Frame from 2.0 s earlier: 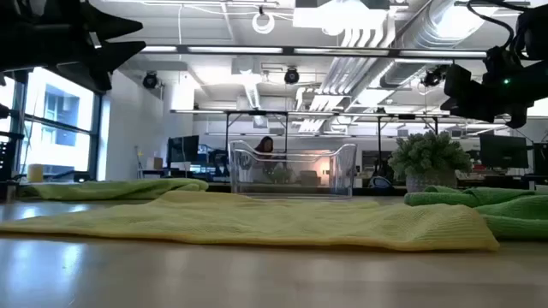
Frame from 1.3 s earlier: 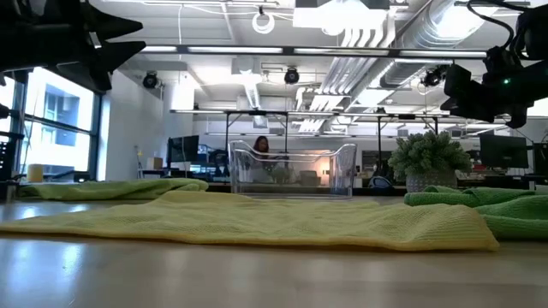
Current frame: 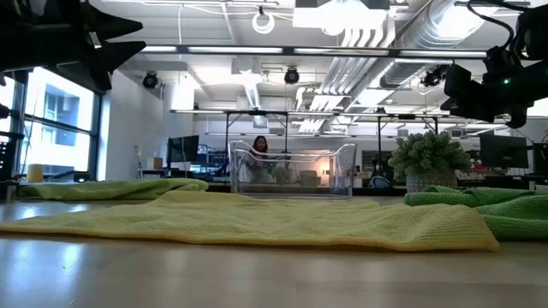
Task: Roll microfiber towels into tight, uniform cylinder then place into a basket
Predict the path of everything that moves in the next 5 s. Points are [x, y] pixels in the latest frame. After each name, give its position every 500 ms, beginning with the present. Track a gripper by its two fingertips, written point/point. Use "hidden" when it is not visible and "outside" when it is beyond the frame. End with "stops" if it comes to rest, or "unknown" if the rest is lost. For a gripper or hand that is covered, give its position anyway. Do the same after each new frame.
left gripper: [142, 26]/[146, 44] [142, 26]/[146, 44] [142, 26]/[146, 44] [142, 26]/[146, 44] [138, 20]/[144, 36] [129, 6]/[139, 17] [141, 7]/[151, 12] [194, 40]/[200, 50] [225, 92]/[228, 96] [221, 164]/[225, 161] [217, 200]/[221, 195]
right gripper: [450, 112]/[441, 107] [450, 112]/[441, 107] [450, 112]/[441, 107] [450, 112]/[441, 107] [450, 112]/[441, 107] [450, 112]/[441, 107] [450, 112]/[441, 107] [450, 112]/[441, 107] [450, 112]/[441, 107] [450, 112]/[441, 107] [440, 95]/[433, 95]

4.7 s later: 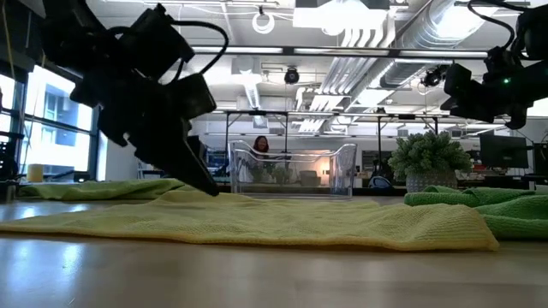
yellow microfiber towel: [274, 222] [264, 217] [254, 210] [252, 209] [252, 209] [252, 209] [252, 209] [256, 207] [261, 206] stops
left gripper: [214, 195]/[218, 192] [218, 203]/[223, 197] [221, 202]/[226, 199] [236, 190]/[240, 186] [267, 167]/[271, 165] [278, 160]/[282, 157] [254, 178]/[258, 175] [236, 189]/[241, 185] [227, 193]/[233, 188] [212, 203]/[221, 197] [207, 204]/[218, 200]
right gripper: [450, 112]/[441, 107] [433, 83]/[427, 86] [424, 52]/[425, 62] [402, 43]/[405, 55] [374, 76]/[375, 85] [358, 121]/[356, 125] [359, 175]/[353, 168] [364, 198]/[360, 193] [358, 176]/[354, 171] [405, 185]/[398, 181] [429, 196]/[422, 193]

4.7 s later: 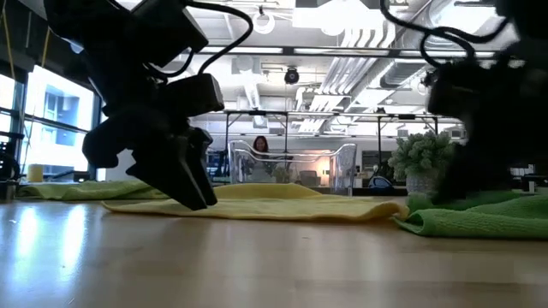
yellow microfiber towel: [263, 205] [261, 208] [260, 210] [259, 212] [262, 219] [262, 222] [263, 223] [270, 228] [269, 228] [263, 226] [257, 223]
left gripper: [202, 209]/[214, 204] [211, 201]/[221, 197] [220, 193]/[227, 190] [229, 186]/[234, 183] [225, 192]/[231, 188] [206, 199]/[212, 196] [198, 198]/[203, 196] [221, 185]/[226, 181] [226, 185]/[234, 179] [221, 194]/[233, 186] [215, 203]/[232, 193]
right gripper: [440, 204]/[432, 200] [422, 191]/[416, 188] [404, 179]/[399, 176] [386, 167]/[382, 163] [397, 196]/[390, 192] [399, 204]/[392, 199] [393, 198]/[388, 193] [384, 192]/[379, 187] [381, 194]/[375, 189] [380, 201]/[374, 196] [380, 209]/[372, 204]

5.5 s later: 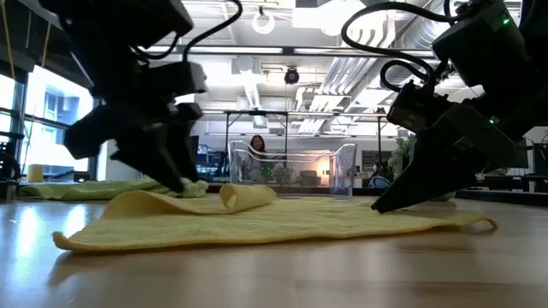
yellow microfiber towel: [255, 220] [255, 220] [255, 220] [253, 218] [248, 216] [249, 210] [261, 214] [272, 216] [272, 216] [277, 215] [281, 214]
left gripper: [180, 192]/[196, 181] [229, 143]/[234, 139] [219, 198]/[238, 179] [229, 187]/[239, 176] [214, 172]/[219, 166] [170, 167]/[175, 163] [151, 183]/[158, 178] [113, 175]/[122, 164] [198, 161]/[206, 156] [202, 169]/[209, 165] [206, 177]/[211, 174]
right gripper: [379, 212]/[372, 207] [379, 212]/[372, 207] [379, 212]/[372, 207] [379, 212]/[372, 207] [379, 212]/[372, 207] [377, 212]/[369, 206] [363, 209]/[358, 204] [374, 208]/[370, 204] [349, 181]/[342, 174] [365, 175]/[359, 170] [381, 170]/[375, 167]

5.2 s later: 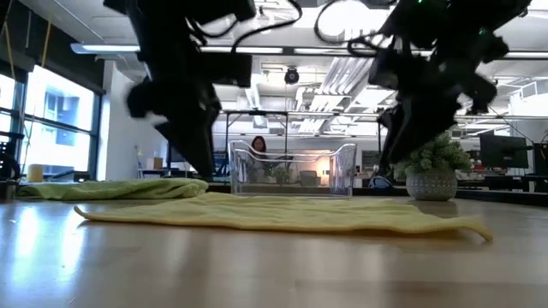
yellow microfiber towel: [283, 214] [283, 214] [283, 214] [283, 214] [283, 214] [283, 214] [283, 214] [284, 214] [286, 214] [285, 208] [278, 177]
left gripper: [208, 181]/[212, 178] [113, 164]/[127, 163] [114, 159]/[123, 157] [92, 154]/[119, 152] [74, 174]/[112, 167] [65, 211]/[107, 195] [76, 220]/[106, 206] [84, 220]/[101, 212] [88, 221]/[98, 214] [85, 195]/[92, 189] [147, 92]/[154, 85]
right gripper: [387, 168]/[382, 165] [394, 151]/[389, 146] [390, 147]/[385, 143] [385, 143]/[380, 137] [410, 161]/[395, 154] [455, 197]/[424, 186] [496, 208]/[456, 199] [503, 222]/[466, 211] [484, 242]/[459, 226] [467, 220]/[456, 211] [425, 131]/[417, 127]

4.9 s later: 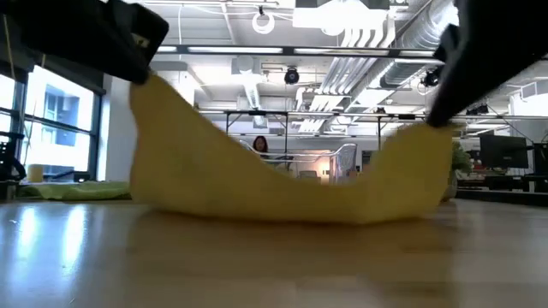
yellow microfiber towel: [279, 178] [272, 175] [265, 192] [262, 195] [259, 192] [259, 189] [258, 190] [262, 195] [265, 200] [259, 205] [257, 207]
left gripper: [140, 83]/[147, 75] [175, 127]/[181, 122] [188, 152]/[194, 148] [200, 157]/[205, 153] [205, 148]/[211, 145] [205, 143]/[211, 139] [202, 145]/[206, 142] [197, 154]/[204, 144] [191, 167]/[201, 153] [184, 194]/[194, 185] [210, 161]/[218, 155]
right gripper: [437, 127]/[429, 121] [376, 151]/[370, 147] [371, 186]/[365, 183] [360, 192]/[354, 189] [355, 190]/[348, 187] [350, 183]/[345, 181] [344, 186]/[339, 182] [355, 191]/[342, 189] [361, 195]/[344, 194] [350, 190]/[341, 188] [332, 167]/[321, 162]

